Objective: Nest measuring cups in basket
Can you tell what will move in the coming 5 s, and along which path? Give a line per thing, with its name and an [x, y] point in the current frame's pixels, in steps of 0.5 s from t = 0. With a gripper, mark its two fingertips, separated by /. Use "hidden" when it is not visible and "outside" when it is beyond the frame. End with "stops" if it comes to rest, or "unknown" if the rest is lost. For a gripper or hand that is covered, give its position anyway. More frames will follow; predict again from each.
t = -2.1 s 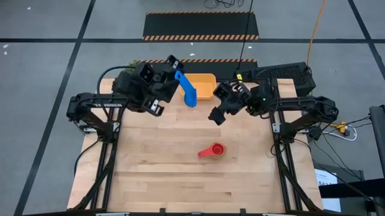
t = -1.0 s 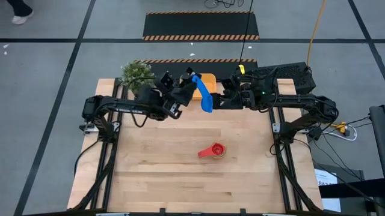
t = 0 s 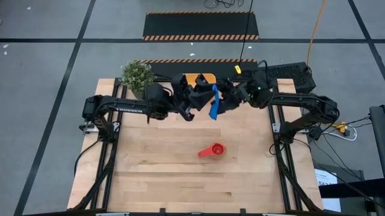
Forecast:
blue measuring cup: [214, 104] [215, 103] [215, 103] [214, 100] [217, 108] [219, 114] [220, 120] [220, 120] [218, 127] [213, 143] [208, 147]
robot's left gripper: [219, 86]/[216, 92] [221, 87]/[220, 95] [222, 88]/[222, 94] [197, 81]/[198, 85] [193, 101]/[197, 98] [204, 114]/[209, 112] [208, 118]/[212, 117] [212, 118]/[212, 117] [211, 126]/[211, 126] [206, 144]/[206, 144] [202, 151]/[202, 151]
robot's right gripper: [217, 113]/[211, 115] [215, 110]/[211, 113] [213, 110]/[213, 110] [220, 103]/[220, 103] [226, 110]/[226, 110] [229, 118]/[229, 118] [229, 119]/[229, 119] [229, 119]/[229, 119] [230, 120]/[231, 119] [235, 122]/[237, 119] [235, 120]/[237, 117]

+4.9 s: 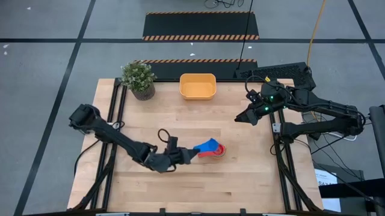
blue measuring cup: [208, 146] [212, 151] [212, 151] [212, 151] [212, 151] [212, 151] [213, 151] [218, 150] [219, 148] [220, 149] [221, 150]
red-topped stack of nested measuring cups: [214, 151] [214, 151] [214, 151] [214, 151] [214, 152] [214, 152] [214, 152] [218, 152] [220, 151] stops
robot's left gripper: [200, 150]/[200, 150] [207, 155]/[207, 155] [207, 155]/[207, 155] [202, 161]/[207, 160] [202, 161]/[206, 161] [205, 158]/[207, 157] [206, 152]/[211, 149] [212, 149]/[213, 149] [214, 147]/[214, 147] stops

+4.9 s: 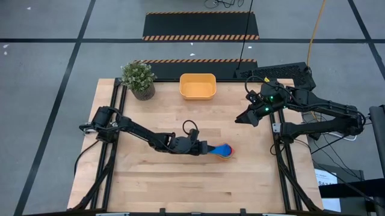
robot's left gripper: [215, 148]/[215, 148] [217, 144]/[217, 144] [217, 149]/[217, 149] [213, 149]/[216, 148] [208, 140]/[214, 143] [196, 147]/[203, 148] [194, 143]/[201, 140] [198, 135]/[203, 135] [204, 134]/[206, 134] [204, 139]/[206, 139] [205, 142]/[208, 142]

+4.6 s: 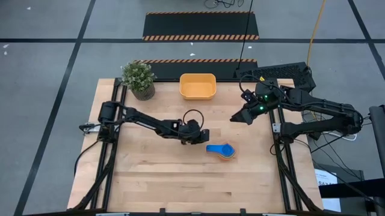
robot's left gripper: [205, 141]/[208, 140] [206, 143]/[208, 143] [205, 147]/[208, 147] [205, 152]/[207, 151] [206, 157]/[207, 156] [206, 165]/[208, 165] [207, 162]/[209, 162] [210, 166]/[212, 166] [209, 161]/[211, 161] [209, 158]/[211, 158] [208, 158]/[211, 158]

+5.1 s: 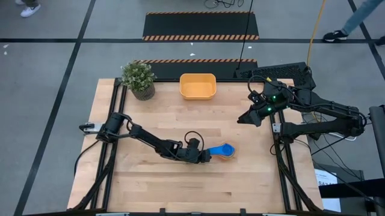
robot's left gripper: [208, 158]/[211, 158] [209, 160]/[211, 160] [206, 162]/[212, 159] [201, 159]/[207, 156] [203, 152]/[210, 149] [203, 153]/[210, 150] [206, 153]/[212, 150] [208, 151]/[215, 148] [209, 150]/[216, 148] [214, 150]/[219, 147] [215, 150]/[218, 149]

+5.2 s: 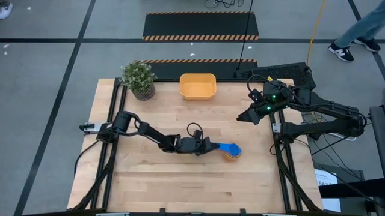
blue measuring cup: [229, 148] [229, 149] [228, 139] [227, 125] [218, 100] [210, 80] [205, 77] [205, 77] [205, 78] [199, 83] [203, 82]
red-topped stack of nested measuring cups: [229, 151] [229, 151] [228, 141] [226, 126] [217, 102] [209, 82] [204, 79] [204, 79] [203, 81] [197, 86] [201, 85]
robot's left gripper: [215, 149]/[218, 148] [217, 147]/[218, 147] [218, 145]/[219, 144] [219, 125]/[220, 124] [213, 95]/[214, 94] [200, 76]/[201, 75] [198, 78]/[199, 77] [200, 79]/[202, 79] [199, 76]/[200, 75] [192, 81]/[194, 80] [196, 82]/[198, 81]
robot's right gripper: [237, 119]/[239, 117] [238, 120]/[240, 117] [243, 121]/[245, 119] [246, 119]/[248, 116] [245, 116]/[248, 114] [242, 112]/[244, 110] [240, 112]/[243, 109] [240, 112]/[243, 110] [240, 114]/[242, 112] [240, 112]/[243, 110] [239, 110]/[241, 108]

